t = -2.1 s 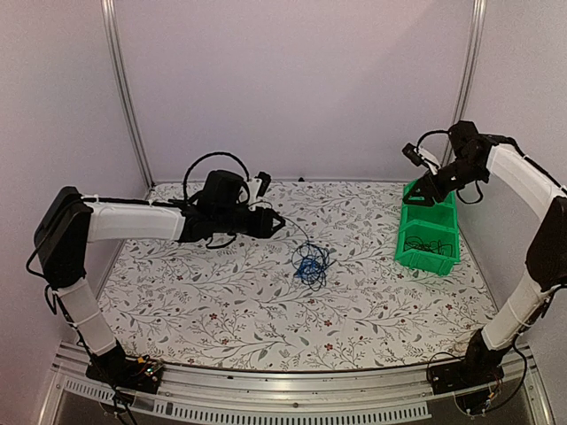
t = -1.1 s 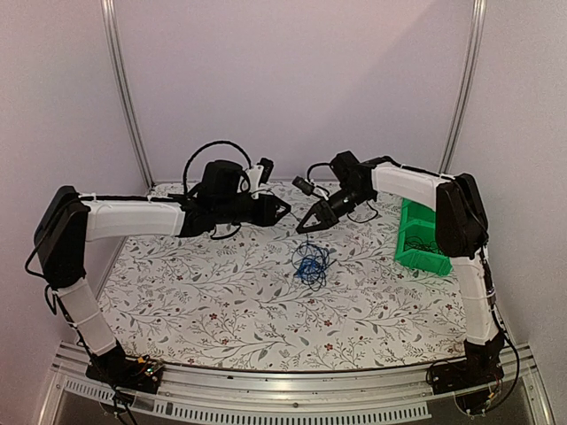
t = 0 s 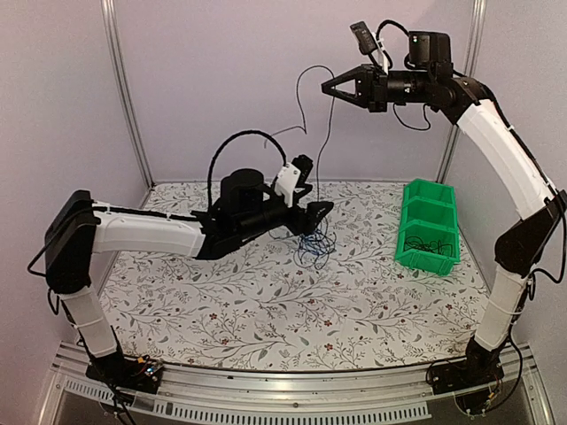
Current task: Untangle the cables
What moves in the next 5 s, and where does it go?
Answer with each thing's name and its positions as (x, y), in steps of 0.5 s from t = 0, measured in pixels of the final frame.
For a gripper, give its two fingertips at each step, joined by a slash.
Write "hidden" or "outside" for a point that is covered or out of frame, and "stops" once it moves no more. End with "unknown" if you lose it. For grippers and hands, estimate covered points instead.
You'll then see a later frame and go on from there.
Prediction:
black cable: (314, 173) (333, 140) (355, 138) (368, 139) (354, 134) (337, 146) (312, 192) (314, 182) (318, 180) (319, 152) (301, 97)
black cable: (315, 247) (320, 265) (331, 281) (360, 282) (353, 279) (339, 262) (335, 222) (316, 189) (329, 182) (339, 184) (342, 179)
blue cable: (313, 242) (323, 264) (332, 277) (361, 277) (354, 275) (341, 255) (337, 212) (319, 179) (331, 168) (336, 169) (322, 133)
robot's left gripper: (311, 189)/(332, 206) (300, 250)/(310, 259) (282, 256)/(291, 263) (301, 204)/(319, 222) (356, 225)/(362, 233) (343, 189)/(343, 189) (333, 136)/(333, 136) (337, 118)/(337, 118) (339, 123)/(339, 123) (332, 91)/(332, 91) outside
robot's right gripper: (324, 90)/(324, 89) (343, 30)/(343, 30) outside outside (362, 11)/(362, 11) (348, 77)/(359, 67) (343, 184)/(353, 173) (320, 184)/(325, 174) (324, 165)/(328, 161) (342, 202)/(343, 201) (353, 233)/(357, 233)

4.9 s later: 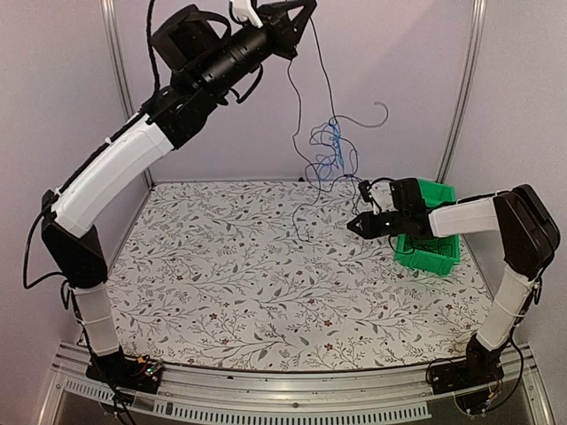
black cable: (317, 106) (257, 95) (251, 118) (278, 140) (292, 139) (287, 115) (285, 98) (229, 81) (229, 136) (288, 146) (301, 151)
black cable: (346, 182) (325, 186) (304, 212) (295, 238) (295, 249) (301, 245) (316, 244) (321, 246) stops
blue cable: (329, 148) (296, 122) (274, 154) (289, 183) (308, 196) (310, 210) (335, 233) (348, 255) stops
robot's left gripper: (312, 3)/(313, 3) outside outside (299, 62)/(300, 62) (304, 47)/(304, 47) outside outside outside (283, 37)/(283, 37) (293, 60)/(293, 60) (305, 60)/(305, 60)
robot's right gripper: (349, 226)/(353, 225) (363, 227)/(363, 227) (358, 242)/(366, 239) (331, 156)/(335, 140) (304, 169)/(305, 167) (328, 221)/(329, 220) (349, 233)/(350, 233) (362, 260)/(363, 260) (352, 217)/(361, 211) (331, 194)/(336, 184) (301, 193)/(303, 174)

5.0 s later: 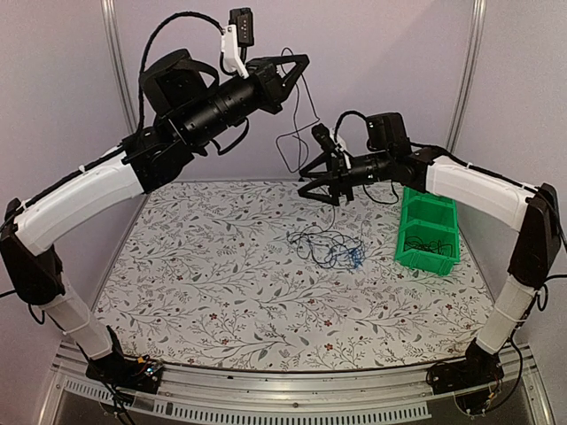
black cable: (301, 151) (292, 163) (294, 164) (293, 162) (302, 157) (329, 150) (392, 134) (431, 173) (435, 193) (435, 206) (439, 192)
robot's left gripper: (305, 60)/(305, 60) (308, 57)/(308, 57) (311, 57)/(312, 57) (315, 57)/(315, 57) (313, 53)/(314, 53) (266, 104)/(284, 109) (275, 150)/(296, 159) (294, 162)/(313, 172) (302, 163)/(320, 173) (305, 166)/(323, 176) (309, 171)/(326, 181)
robot's right gripper: (301, 193)/(303, 174) (291, 189)/(295, 175) (291, 196)/(289, 179) (278, 202)/(277, 186) (271, 190)/(271, 188) (326, 133)/(326, 132) (378, 87)/(379, 87) (429, 108)/(430, 108) (450, 134)/(451, 134) (450, 160)/(450, 160) (460, 123)/(460, 123)

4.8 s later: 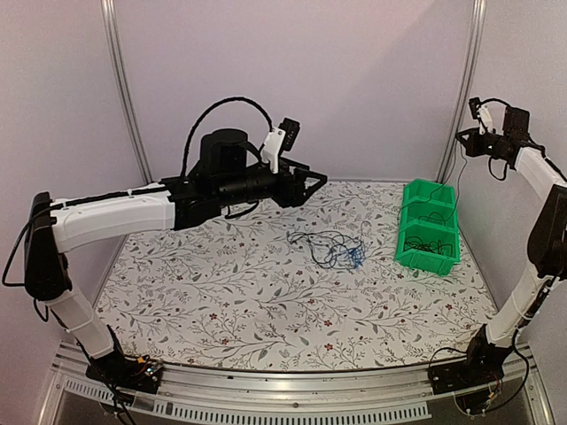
black cable: (438, 196) (442, 186) (444, 186) (444, 204) (435, 221) (432, 220) (434, 220) (431, 219) stops
robot's left gripper: (308, 170)/(325, 179) (310, 168)/(327, 177) (313, 165)/(329, 175) (310, 165)/(327, 173) (308, 171)/(325, 179) (306, 177)/(323, 184) (305, 180)/(322, 187) (307, 182)/(323, 189) (307, 186)/(323, 194) (307, 186)/(323, 194) (306, 194)/(321, 199)
robot's right gripper: (457, 136)/(457, 136) (461, 122)/(461, 122) (462, 124)/(463, 124) (456, 150)/(456, 150) (431, 199)/(431, 199) (427, 220)/(428, 220) (430, 204)/(439, 202) (433, 218)/(442, 212) (432, 230)/(439, 224) (436, 217)/(437, 216) (431, 220)/(437, 217)

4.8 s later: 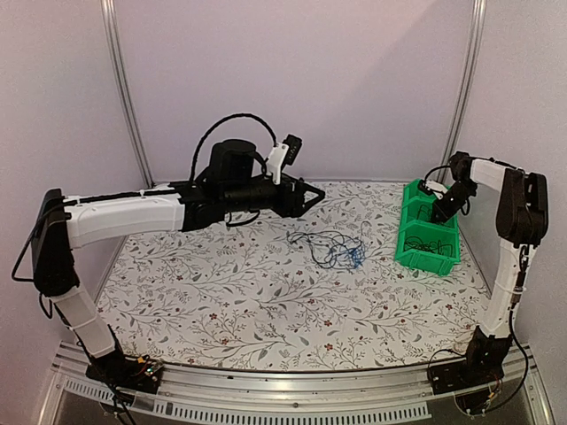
black cable: (322, 246) (322, 246) (322, 246) (322, 246) (322, 246) (322, 247) (321, 247) (320, 247) (321, 247) (321, 247) (309, 231)
blue cable: (352, 253) (352, 253) (352, 253) (352, 253) (352, 253) (352, 253) (352, 253) (352, 253) (352, 253) (352, 253) (326, 254)
robot's left gripper: (307, 188)/(323, 195) (292, 214)/(306, 215) (286, 230)/(297, 231) (294, 228)/(302, 230) (297, 227)/(301, 230) (297, 231)/(303, 235) (296, 242)/(297, 243) (293, 221)/(293, 222) (271, 225)/(282, 226) (255, 215)/(267, 215) (263, 223)/(276, 228)
robot's right gripper: (433, 220)/(433, 220) (427, 202)/(435, 196) (362, 207)/(366, 199) (337, 221)/(340, 215) (336, 220)/(339, 214) (336, 222)/(339, 215) (336, 221)/(338, 215) (334, 224)/(337, 219) (308, 235)/(310, 227) (297, 241)/(298, 238) (295, 209)/(295, 208)

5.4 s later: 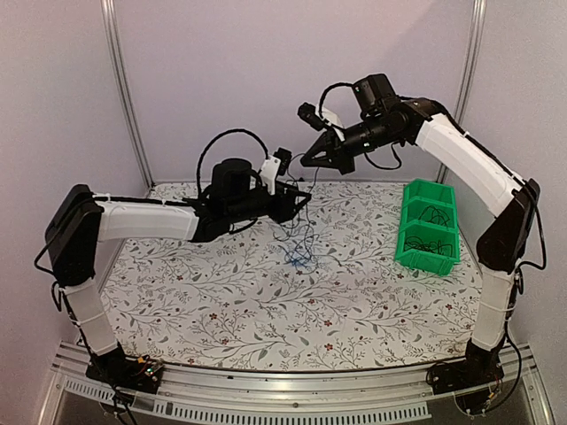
black cable: (297, 215) (314, 160) (334, 126) (359, 131) (383, 136) (417, 145) (431, 157) (436, 167) (434, 180) (430, 190) (427, 203)
robot's left gripper: (297, 191)/(310, 197) (286, 224)/(295, 226) (276, 240)/(286, 242) (269, 188)/(282, 191) (254, 201)/(269, 203) (253, 205)/(268, 207) (257, 205)/(271, 207) (262, 205)/(277, 208) (263, 208)/(277, 210) stops
robot's right gripper: (302, 164)/(302, 164) (326, 80)/(326, 79) outside (352, 23)/(352, 22) (385, 52)/(386, 51) (427, 61)/(428, 61) (446, 86)/(446, 86) (457, 95)/(458, 95) (455, 119)/(456, 119) (459, 135)/(460, 135) (443, 181)/(444, 181)

